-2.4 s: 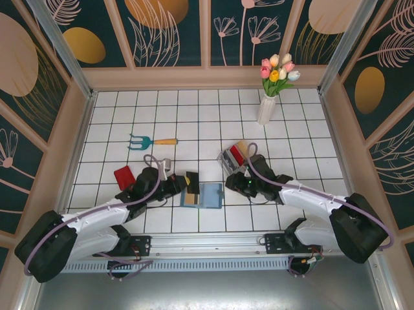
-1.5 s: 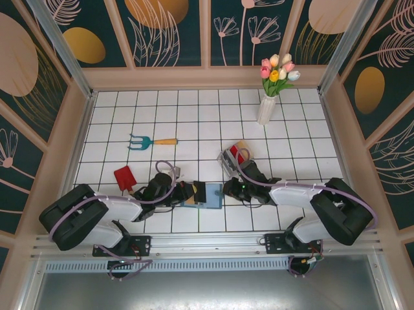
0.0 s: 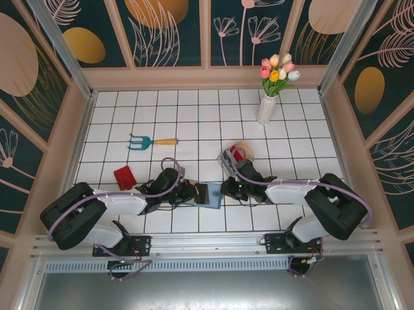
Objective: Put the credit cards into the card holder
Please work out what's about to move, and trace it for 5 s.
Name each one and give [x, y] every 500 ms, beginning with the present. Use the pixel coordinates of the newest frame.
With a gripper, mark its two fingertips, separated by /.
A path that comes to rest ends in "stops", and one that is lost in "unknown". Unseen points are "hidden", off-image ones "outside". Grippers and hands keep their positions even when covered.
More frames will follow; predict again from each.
robot's left gripper: [197, 192]/[197, 192] [201, 193]/[201, 193] [204, 193]/[207, 192] [204, 193]/[209, 191] [202, 191]/[210, 189] [192, 177]/[206, 174] [197, 164]/[211, 159] [204, 164]/[217, 158] [210, 164]/[222, 157] stops
robot's right gripper: [222, 190]/[225, 191] [221, 190]/[223, 191] [221, 190]/[223, 191] [220, 190]/[223, 191] [221, 188]/[225, 189] [234, 156]/[243, 157] [236, 151]/[243, 150] [239, 145]/[247, 143] [237, 145]/[244, 144] [236, 150]/[243, 149] [236, 151]/[243, 149]

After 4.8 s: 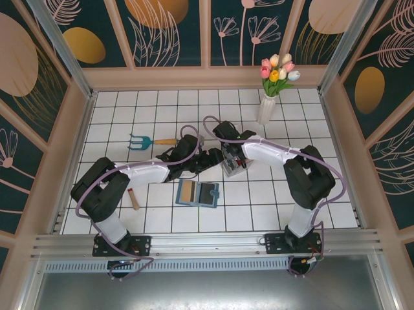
robot's right gripper: [235, 152]/[242, 149] [239, 150]/[243, 148] [241, 149]/[245, 147] [243, 147]/[244, 147] [240, 149]/[246, 148] [240, 152]/[246, 150] [242, 151]/[246, 149] [245, 148]/[246, 148] [241, 152]/[248, 150] [245, 150]/[248, 149] [246, 149]/[247, 149]

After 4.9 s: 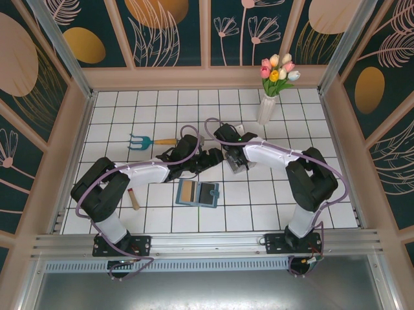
red credit card: hidden hidden hidden hidden [224, 141] [224, 140] [223, 140] [221, 146] [212, 167] [216, 181] [219, 189]
robot's left gripper: [210, 164]/[222, 157] [210, 164]/[222, 157] [208, 161]/[221, 155] [210, 148]/[218, 141] [217, 142]/[220, 139] [215, 143]/[218, 139] [218, 139]/[218, 139] [218, 143]/[219, 141] [184, 170]/[195, 164] [174, 179]/[188, 174] [174, 184]/[188, 180]
robot's right gripper: [247, 149]/[247, 148] [245, 149]/[245, 148] [242, 143]/[243, 143] [236, 136]/[236, 136] [230, 139]/[230, 139] [232, 136]/[232, 136] [231, 137]/[231, 138] [228, 141]/[228, 141] [210, 172]/[210, 172] [215, 185]/[216, 185] [221, 186]/[221, 186]

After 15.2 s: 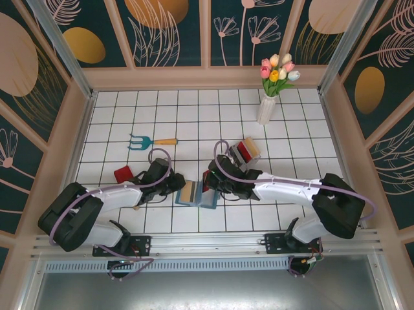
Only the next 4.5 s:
red credit card: [207, 181] [209, 183] [210, 185] [205, 191] [205, 192] [204, 193] [202, 195] [199, 195] stops
robot's right gripper: [208, 179]/[209, 179] [218, 178]/[218, 178] [213, 182]/[213, 182] [207, 189]/[208, 190] [208, 191]/[208, 191] [206, 192]/[206, 192] [206, 194]/[206, 194] [199, 193]/[199, 194] [202, 194]/[204, 194] [199, 192]/[204, 194]

